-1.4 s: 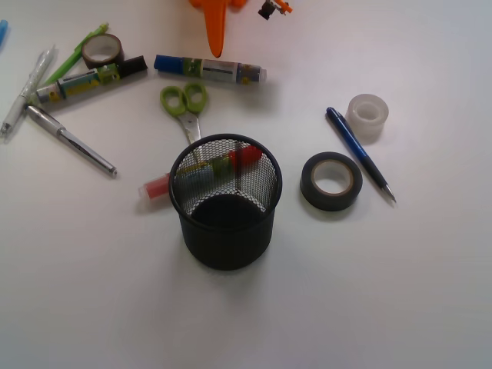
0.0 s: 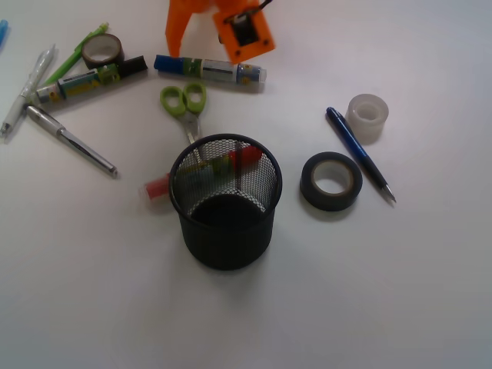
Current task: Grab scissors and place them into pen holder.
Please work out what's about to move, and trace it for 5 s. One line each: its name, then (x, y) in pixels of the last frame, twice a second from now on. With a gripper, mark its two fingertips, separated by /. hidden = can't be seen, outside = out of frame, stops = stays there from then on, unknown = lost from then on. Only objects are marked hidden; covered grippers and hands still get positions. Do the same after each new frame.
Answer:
green-handled scissors: (187, 115) (187, 115) (187, 115) (187, 115) (187, 115) (188, 117) (190, 120) (175, 99) (137, 22) (240, 0) (224, 66)
orange gripper: (175, 57)/(218, 49) (176, 77)/(214, 72) (165, 93)/(204, 86) (171, 95)/(210, 89) (175, 99)/(212, 92) (172, 102)/(207, 96) (173, 104)/(203, 99) (163, 81)/(187, 77) outside (256, 22)/(282, 20) (219, 102)/(243, 99)

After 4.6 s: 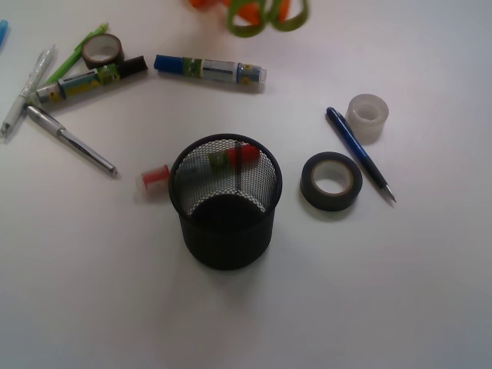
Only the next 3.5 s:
green-handled scissors: (267, 0) (213, 82) (226, 135) (239, 182) (249, 204) stops
orange gripper: (256, 22)/(282, 20) (210, 121)/(234, 119) (217, 151)/(249, 145) (219, 172)/(265, 166) (202, 166)/(276, 165) outside (205, 30)/(206, 27) (206, 48)/(207, 44)

